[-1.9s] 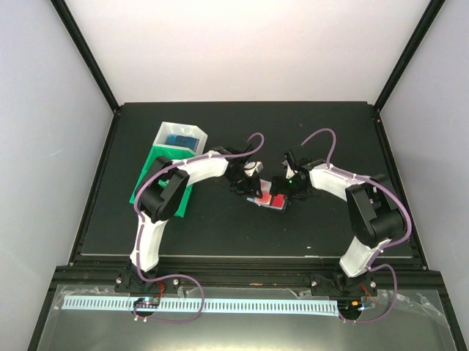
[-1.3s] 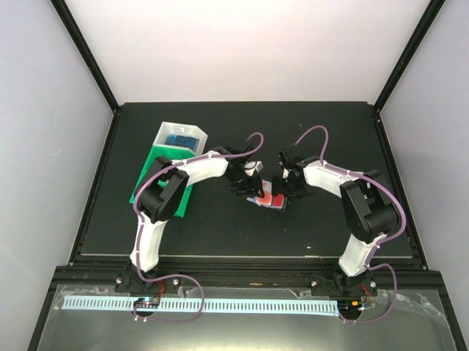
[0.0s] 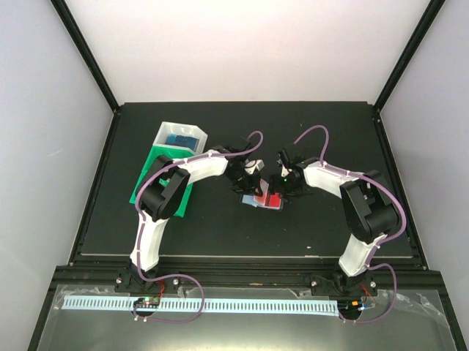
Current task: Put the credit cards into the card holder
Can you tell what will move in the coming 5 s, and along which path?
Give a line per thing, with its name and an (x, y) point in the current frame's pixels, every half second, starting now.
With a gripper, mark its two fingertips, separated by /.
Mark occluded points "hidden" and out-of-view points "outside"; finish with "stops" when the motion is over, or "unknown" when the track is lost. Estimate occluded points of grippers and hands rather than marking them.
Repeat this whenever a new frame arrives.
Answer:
red credit card: (264, 197) (260, 195) (265, 196) (269, 196) (273, 197) stops
black credit card: hidden hidden hidden hidden hidden hidden (177, 170) hidden hidden (167, 171) (167, 172)
left gripper: (259, 196)/(262, 194) (257, 196)/(260, 194) (266, 196)/(269, 194) (273, 197)/(276, 194) (278, 197)/(282, 194) (271, 190)/(275, 187) (217, 163)/(223, 161) (207, 188)/(212, 187) (190, 191)/(195, 190) (191, 177)/(197, 176) (192, 176)/(197, 175)
right gripper: (270, 192)/(272, 195) (272, 192)/(274, 195) (276, 192)/(278, 196) (280, 191)/(282, 195) (284, 187)/(286, 192) (280, 186)/(282, 191) (266, 188)/(270, 191) (256, 173)/(259, 176) (252, 168)/(255, 172) stops

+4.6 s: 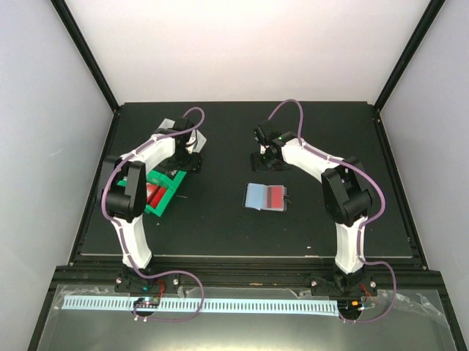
black credit card: (167, 171) (168, 175) (170, 181) stops
green and white card bins: (164, 167) (165, 172) (167, 179) stops
left gripper: (193, 173)/(199, 172) (191, 178)/(197, 177) (187, 184)/(193, 182) (180, 184)/(186, 182) (176, 184)/(182, 182) (176, 184)/(182, 182) (178, 185)/(185, 183) (181, 187)/(188, 185) (184, 188)/(190, 186) (188, 189)/(194, 187) (187, 191)/(193, 189)
right gripper: (252, 168)/(255, 172) (252, 169)/(255, 173) (244, 170)/(247, 173) (223, 171)/(226, 176) (209, 173)/(212, 177) stops

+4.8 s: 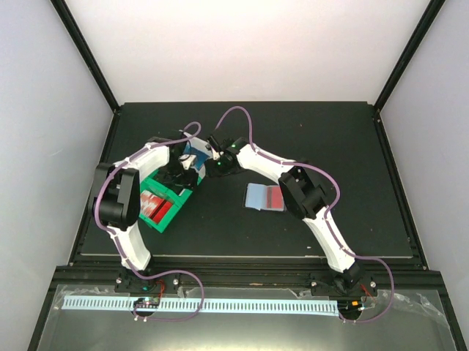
black credit card: (171, 181) (171, 181) (171, 181) (171, 181) (171, 181) (171, 181) (171, 181) (173, 181) (194, 165) (221, 144) (238, 155)
left gripper: (188, 190)/(194, 188) (185, 192)/(192, 190) (183, 192)/(189, 191) (186, 192)/(193, 191) (185, 192)/(192, 190) (182, 190)/(188, 189) (180, 190)/(187, 188) (176, 185)/(182, 184) (193, 168)/(196, 166) (216, 147)/(217, 145) (224, 152)/(225, 147)
right gripper: (206, 173)/(210, 178) (207, 173)/(210, 178) (207, 173)/(210, 178) (207, 173)/(210, 178) (207, 174)/(210, 178) (207, 174)/(210, 178) (207, 174)/(210, 178) (207, 171)/(211, 176) (219, 156)/(221, 161) (234, 138)/(235, 144) (245, 152)/(246, 157)

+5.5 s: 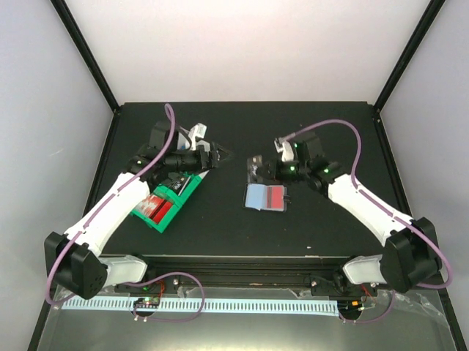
black credit card: (255, 169) (266, 183) (270, 190) (267, 193) (267, 197) (263, 195) (259, 193) (260, 190) (271, 188) (268, 188) (257, 190)
left gripper: (232, 159)/(232, 152) (242, 178)/(243, 173) (249, 194)/(251, 191) (249, 201)/(250, 197) (247, 204)/(248, 200) (246, 204)/(248, 200) (246, 204)/(248, 200) (245, 205)/(246, 200) (247, 203)/(249, 199) (252, 198)/(254, 192) (256, 197)/(255, 190)
right gripper: (256, 170)/(256, 173) (267, 182)/(267, 185) (270, 190)/(270, 193) (267, 193)/(267, 195) (267, 197)/(267, 200) (263, 195)/(263, 198) (258, 193)/(258, 196) (259, 190)/(259, 193) (271, 189)/(271, 192) (269, 190)/(269, 193) (263, 191)/(265, 200)

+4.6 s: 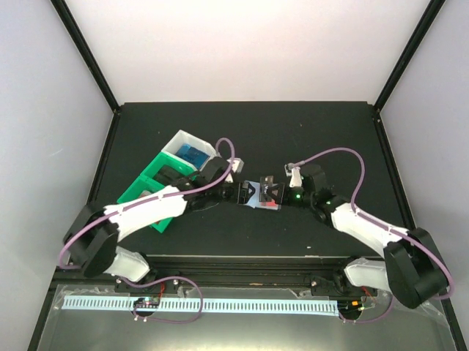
black credit card: (266, 189) (256, 190) (255, 191) (254, 192) (255, 191) (256, 191) (257, 193) stops
right gripper: (267, 190)/(267, 193) (264, 192)/(265, 200) (267, 192)/(270, 200) (270, 194)/(274, 201) (273, 196)/(275, 204) stops

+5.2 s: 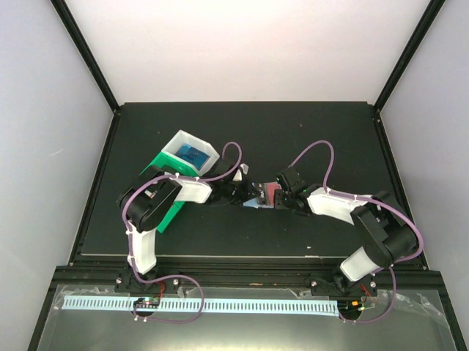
black credit card: (259, 194) (266, 195) (266, 195) (269, 195) (272, 196) (273, 196) hidden hidden hidden hidden hidden
left gripper: (259, 195)/(259, 192) (265, 195)/(266, 192) (265, 196)/(266, 193) (270, 195)/(271, 192) (269, 194)/(271, 190) (261, 194)/(264, 189) (243, 200)/(245, 193) (231, 203)/(231, 197) (231, 204)/(231, 199) (234, 205)/(234, 201) (236, 205)/(236, 202)
right gripper: (275, 198)/(276, 206) (275, 199)/(276, 207) (275, 200)/(276, 208) (273, 201)/(274, 209) (273, 200)/(274, 208) (275, 198)/(277, 206) (259, 198)/(260, 206) (242, 199)/(243, 207) stops

